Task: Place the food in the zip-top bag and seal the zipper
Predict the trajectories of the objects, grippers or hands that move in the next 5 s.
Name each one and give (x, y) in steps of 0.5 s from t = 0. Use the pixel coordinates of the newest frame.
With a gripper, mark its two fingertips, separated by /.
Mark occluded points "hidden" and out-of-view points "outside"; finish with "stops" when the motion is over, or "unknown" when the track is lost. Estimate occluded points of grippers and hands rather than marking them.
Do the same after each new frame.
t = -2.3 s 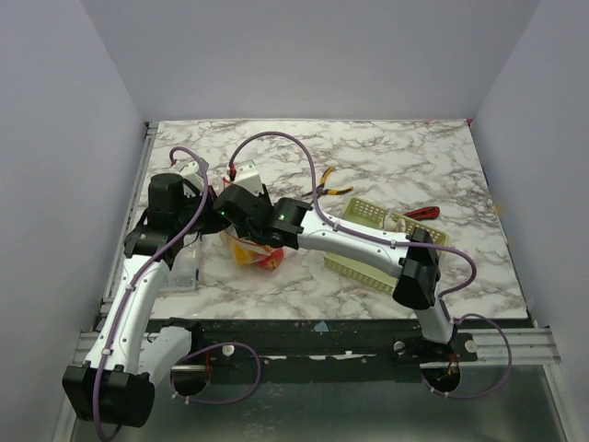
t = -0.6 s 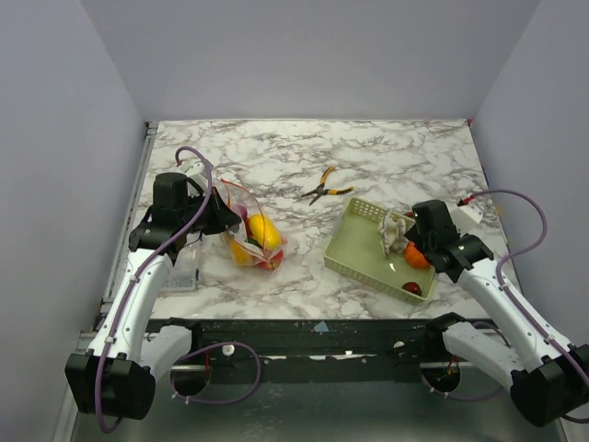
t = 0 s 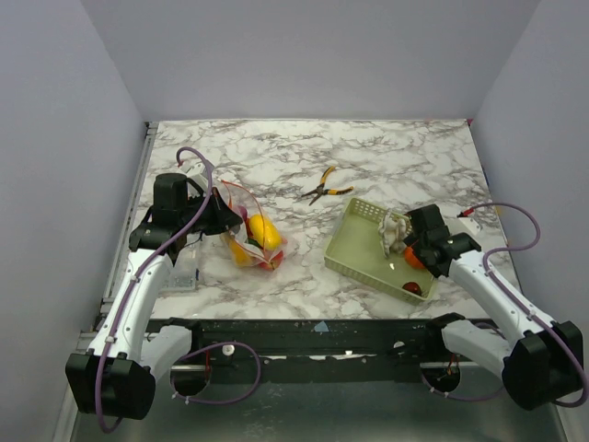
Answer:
clear zip-top bag with orange zipper: (252, 229) (252, 229) (252, 229) (252, 229) (252, 229) (251, 230) (250, 231) (250, 231) (250, 231) (251, 233) (257, 242)
small orange pumpkin: (417, 255) (420, 252) (423, 249) (424, 237) (338, 205) (254, 206) (241, 219) (251, 234) (251, 244) (251, 246) (252, 259)
white mushroom cluster: (395, 233) (393, 234) (392, 234) (384, 235) (371, 238) stops
small dark red fruit: (411, 289) (416, 289) (421, 288) (424, 288) (424, 288) (424, 288) (424, 288) (424, 288) (424, 288) (424, 288) hidden
yellow mango: (264, 231) (264, 231) (264, 231) (264, 231) (264, 232) (264, 234) (265, 236) (266, 237) (266, 237) (266, 242) (268, 258)
red apple: (271, 258) (271, 258) (271, 258) (271, 258) (271, 258) (271, 258) (271, 258) (271, 259) (271, 259) (271, 263) (270, 278)
robot's left gripper: (241, 219)/(242, 218) (241, 219)/(242, 219) (242, 219)/(243, 219) (243, 218)/(243, 218) (240, 219)/(241, 219) (236, 222)/(237, 222) (236, 225)/(237, 224) (234, 226)/(235, 226) (234, 227)/(235, 227) (228, 218)/(228, 218) (244, 225)/(244, 225)
robot's right gripper: (416, 242)/(434, 263) (414, 239)/(435, 264) (416, 242)/(435, 261) (421, 227)/(439, 243) (323, 199)/(347, 201) (227, 211)/(247, 206) (233, 222)/(257, 217) (228, 222)/(262, 211) (256, 218)/(277, 211) (249, 219)/(249, 219) (256, 244)/(256, 244)

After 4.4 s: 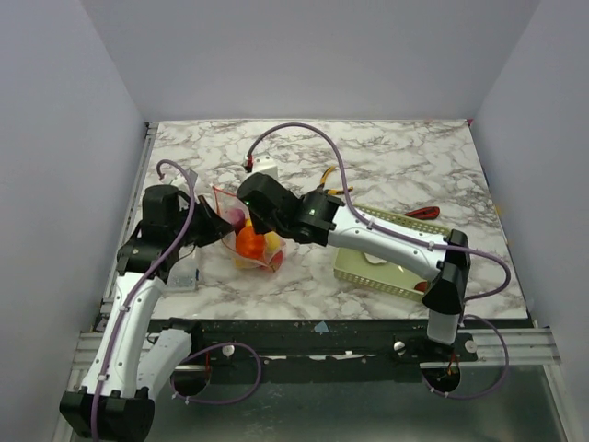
clear zip-top bag with orange zipper: (249, 231) (255, 240) (261, 249) (259, 250) (260, 250) (267, 254) (272, 259) (275, 260) (275, 260) (273, 259) (266, 255)
small orange pumpkin: (250, 243) (252, 256) (253, 270) (247, 270) (248, 270) (250, 272) (251, 275) (252, 274) (252, 273) (250, 271) (243, 263)
yellow mango: (265, 239) (268, 255) (271, 271) (266, 270) (266, 270) (270, 268) (274, 271) (275, 272) (276, 271) (274, 269) (267, 262)
purple onion: (235, 218) hidden hidden hidden hidden (287, 239) (293, 244) (297, 246) (297, 247) (296, 245) (292, 242)
red apple: (271, 260) (271, 275) (270, 291) (266, 293) (264, 291) (265, 291) (267, 294) (268, 295) (267, 294) (265, 293) hidden
robot's left gripper: (232, 225)/(232, 225) (240, 225)/(241, 224) (255, 230)/(258, 229) (250, 223)/(270, 222) (253, 219)/(269, 220) (270, 219)/(271, 219) (283, 231)/(284, 231) (283, 231)/(287, 233) (284, 223)/(297, 231) (289, 224)/(290, 225) (286, 219)/(287, 220)
robot's right gripper: (255, 216)/(255, 216) (262, 247)/(262, 247) (259, 246)/(259, 246) (255, 245)/(255, 245) (252, 244)/(252, 244) (286, 217)/(313, 208) (298, 228)/(311, 208) (294, 230)/(299, 219) (293, 225)/(296, 221) (299, 220)/(308, 209) (305, 221)/(311, 197)

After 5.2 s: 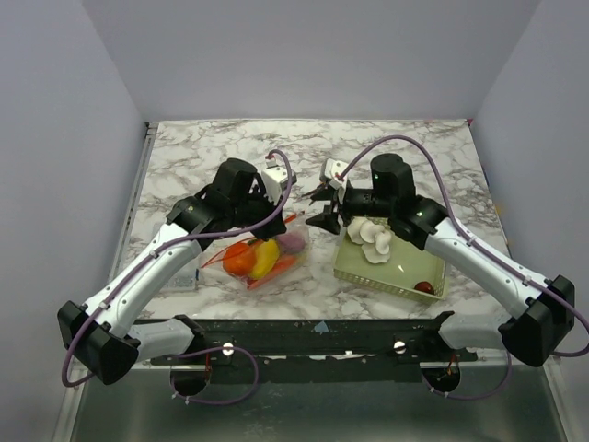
clear zip-top bag with orange zipper: (262, 252) (264, 253) (264, 253) (264, 253) (264, 253) (263, 255) (263, 256) (261, 258) (260, 261) (267, 263) (269, 263)
small orange pumpkin: (239, 259) (240, 261) (240, 262) (240, 262) (240, 262) (239, 262) (239, 262) (237, 263) (236, 268) (242, 270) (243, 271)
yellow mango: (264, 259) (264, 260) (265, 261) (265, 261) (265, 261) (264, 261) (264, 262) (262, 263) (261, 267) (267, 269) (269, 271)
purple onion: (291, 241) (292, 243) (294, 244) (294, 244) (294, 243) (293, 244) (292, 245) (291, 247) (291, 250) (296, 253) (299, 253)
orange carrot: (275, 271) (276, 272) (276, 272) (276, 272) (276, 272) (275, 272) (275, 273) (273, 274) (272, 277) (279, 281) (281, 283)
robot's left gripper: (285, 229)/(286, 229) (289, 232)/(289, 232) (290, 232)/(291, 233) (291, 232)/(291, 233) (290, 232)/(291, 232) (288, 232)/(289, 233) (287, 233)/(288, 233) (287, 236)/(287, 237) (285, 239)/(286, 240) (290, 240)/(291, 240) (291, 240)/(291, 241)
robot's right gripper: (306, 221)/(310, 200) (306, 226)/(305, 209) (304, 226)/(303, 215) (299, 224)/(298, 217) (298, 221)/(298, 220) (291, 232)/(290, 231) (289, 235)/(289, 234) (285, 237)/(285, 235) (281, 239)/(282, 231) (304, 244)/(308, 221) (295, 238)/(295, 229)

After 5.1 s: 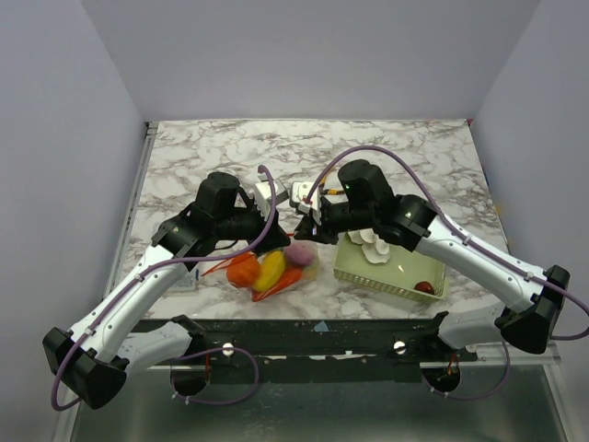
robot's left gripper: (291, 240)/(291, 241) (290, 241)/(290, 241) (290, 241)/(290, 242) (290, 240)/(291, 241) (291, 240)/(291, 241) (292, 228)/(299, 241) (302, 227)/(304, 233) (301, 228)/(304, 235) (298, 228)/(303, 239) (298, 230)/(301, 235) (300, 228)/(301, 230)
robot's right gripper: (294, 236)/(294, 234) (288, 242)/(287, 241) (294, 250)/(296, 227) (308, 247)/(312, 228) (301, 236)/(301, 236) (300, 239)/(300, 239) (300, 237)/(300, 237) (300, 235)/(300, 235) (301, 235)/(301, 235) (300, 234)/(300, 234) (301, 228)/(301, 228)

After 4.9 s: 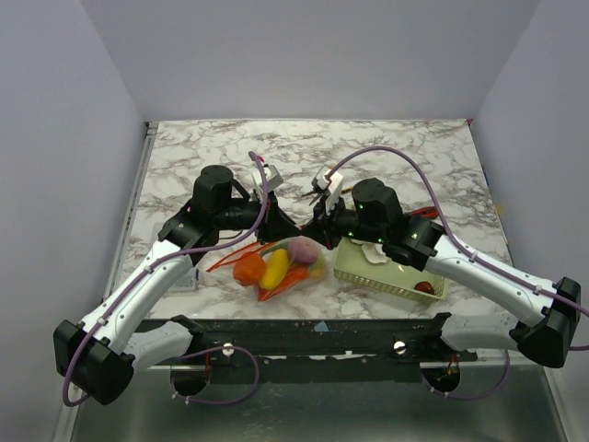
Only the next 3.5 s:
clear zip-top bag with orange zipper: (274, 263) (272, 259) (274, 250) (266, 236) (253, 222) (249, 216) stops
small orange pumpkin: (249, 269) (251, 272) (257, 266) (247, 246) (229, 218) (223, 215) stops
yellow mango: (274, 269) (274, 267) (277, 259) (268, 246) (251, 227) (243, 215) (239, 209) (239, 209)
purple onion: (303, 250) (295, 243) (291, 234) (285, 224) (278, 216) (269, 206) (264, 200) (264, 200)
orange carrot: (286, 281) (289, 275) (293, 264) (283, 254) (261, 242) (251, 224) (247, 215) (247, 215)
red apple: hidden (270, 290) (273, 286) (264, 272) (246, 257) (240, 246) (237, 240) (237, 240)
yellow bell pepper: hidden hidden hidden hidden (268, 248) (264, 236) (262, 229) (262, 229)
robot's left gripper: (300, 229)/(301, 231) (284, 232)/(286, 234) (256, 246)/(258, 247) (235, 263)/(237, 263) (187, 244)/(219, 249) (170, 236)/(204, 242) (151, 222)/(188, 228) (136, 217)/(172, 223)
robot's right gripper: (302, 229)/(302, 229) (301, 218)/(301, 218) (289, 198)/(289, 198) (279, 189)/(279, 189) (282, 183)/(282, 183) (286, 189)/(316, 181) (357, 178)/(391, 174) (410, 177)/(440, 174)

